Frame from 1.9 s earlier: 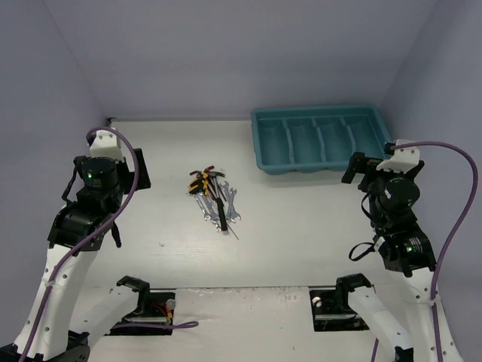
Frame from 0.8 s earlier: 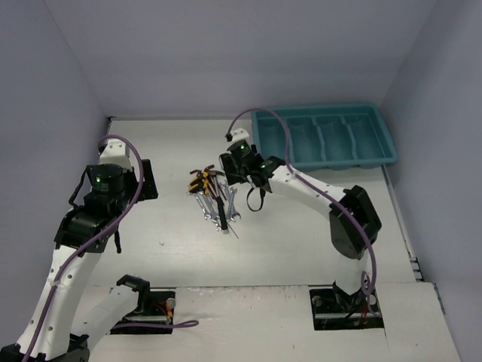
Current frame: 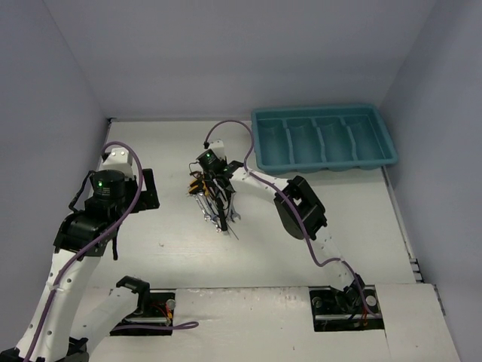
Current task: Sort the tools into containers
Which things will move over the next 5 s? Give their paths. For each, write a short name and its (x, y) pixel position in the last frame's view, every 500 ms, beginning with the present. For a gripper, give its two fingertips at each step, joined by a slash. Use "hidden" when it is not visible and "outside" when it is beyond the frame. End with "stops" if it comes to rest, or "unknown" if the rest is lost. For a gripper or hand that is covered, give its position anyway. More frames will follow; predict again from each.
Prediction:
black-handled hammer: (220, 201) (220, 201) (228, 191) (285, 152) (366, 143) (366, 145) (360, 147) stops
robot's left gripper: (123, 194)/(155, 191) (123, 197)/(155, 194) (123, 197)/(154, 194) (123, 196)/(155, 193) (125, 193)/(156, 190) (129, 190)/(160, 188) (132, 191)/(162, 188) (128, 191)/(159, 188) (129, 191)/(160, 189) (133, 194)/(164, 192) (134, 194)/(164, 192)
robot's right gripper: (210, 180)/(216, 179) (212, 179)/(213, 179) (216, 171)/(217, 171) (279, 116)/(281, 116) (368, 117)/(369, 117) (361, 131)/(362, 130) (352, 114)/(369, 112) (247, 130)/(264, 123) (319, 143)/(336, 146) (345, 150)/(362, 154) (353, 158)/(365, 162)

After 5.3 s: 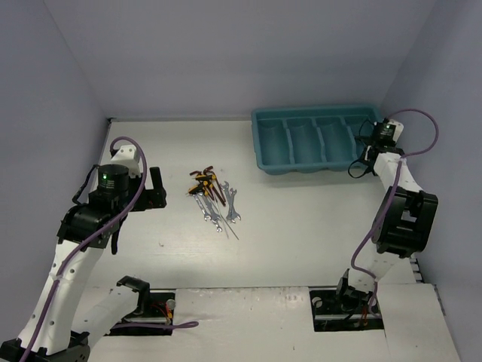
black-handled hammer: (360, 147) (367, 146) (372, 145) (373, 144) (373, 144) (373, 144) (373, 144) (373, 144) (373, 144) (373, 144) hidden
teal compartment tray: (324, 139) (329, 139) (334, 140) stops
yellow-black T-handle hex key: (212, 198) (212, 198) (212, 198) (212, 198) (212, 198) (212, 198) (212, 198) (212, 198) (236, 182) (305, 139) (335, 135)
robot's right gripper: (367, 161)/(372, 163) (377, 162)/(381, 164) (371, 153)/(374, 154) (380, 152)/(388, 155) (327, 119)/(343, 120) (223, 179)/(232, 175) (207, 186)/(213, 183) (208, 185)/(210, 184) (212, 175)/(213, 174) (290, 128)/(292, 127) (348, 115)/(350, 115)

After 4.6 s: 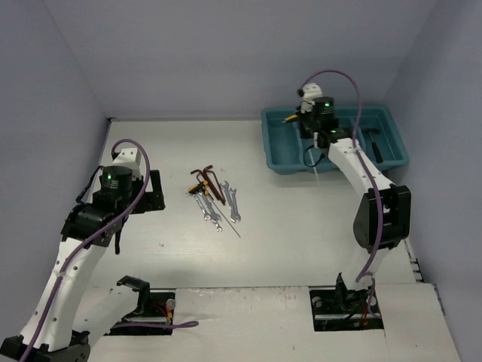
yellow-black T-handle hex key: (305, 139) (340, 134) (347, 138) hidden (345, 140) stops
yellow-black T-handle hex key: (209, 204) (209, 204) (209, 204) (209, 204) (209, 204) (209, 204) (209, 204) (209, 202) (228, 172) (276, 147) (335, 136)
robot's right gripper: (299, 126)/(301, 126) (347, 116)/(349, 116) (344, 125)/(345, 125) (339, 123)/(349, 121) (234, 135)/(244, 129) (204, 190)/(209, 185) (203, 197)/(207, 193) (201, 193)/(202, 193) (208, 182)/(209, 181) (306, 122)/(307, 122) (356, 117)/(357, 117)

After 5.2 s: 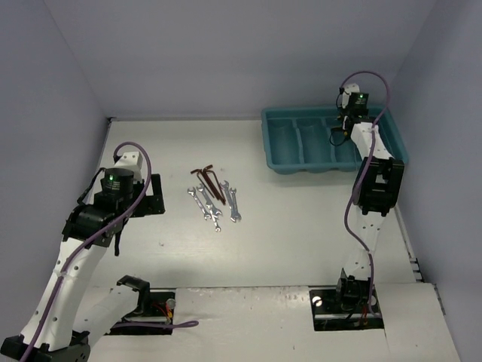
small silver wrench: (233, 205) (233, 205) (233, 205) (233, 205) (233, 205) (233, 205) (234, 205) (245, 204) (287, 157) (308, 152) hidden
robot's right gripper: (350, 124)/(351, 123) (340, 122)/(350, 120) (261, 141)/(271, 137) (232, 193)/(240, 191) (234, 199)/(239, 198) (232, 200)/(236, 199) (232, 198)/(235, 198) (244, 204)/(244, 204) (286, 148)/(287, 148) (310, 143)/(312, 142) (297, 136)/(306, 134)

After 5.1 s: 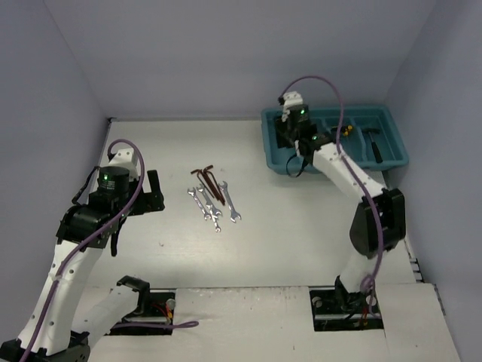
large silver wrench: (230, 201) (230, 201) (232, 202) (242, 209) (255, 223) (255, 224) (275, 190) (308, 140) (319, 142) (310, 152) (310, 152)
robot's right gripper: (279, 138)/(288, 136) (231, 195)/(238, 192) (226, 206)/(232, 203) (240, 214)/(242, 214) (254, 226)/(257, 225) (251, 221)/(254, 220) (252, 211)/(253, 210) (306, 129)/(307, 129) (315, 141)/(317, 141) (282, 134)/(289, 132) (202, 204)/(207, 199)

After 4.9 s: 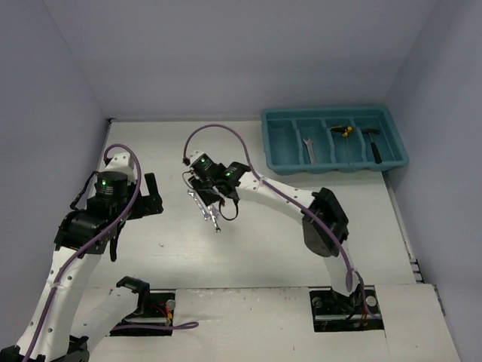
medium silver wrench: (199, 204) (199, 204) (199, 204) (214, 211) (240, 230) (236, 230) (252, 212) (311, 145) (318, 149) hidden (316, 151)
long silver wrench: (209, 201) (209, 201) (209, 201) hidden (219, 200) stops
thin silver wrench: (214, 219) (214, 219) (214, 219) (219, 216) (236, 214) stops
robot's right gripper: (205, 198)/(210, 193) (192, 210)/(197, 206) (192, 206)/(197, 202) (206, 212)/(207, 211) (240, 234)/(242, 233) (233, 232)/(234, 232) (243, 200)/(243, 200) (316, 126)/(317, 126) (310, 135)/(316, 134) (247, 189)/(251, 184) (234, 215)/(238, 210)

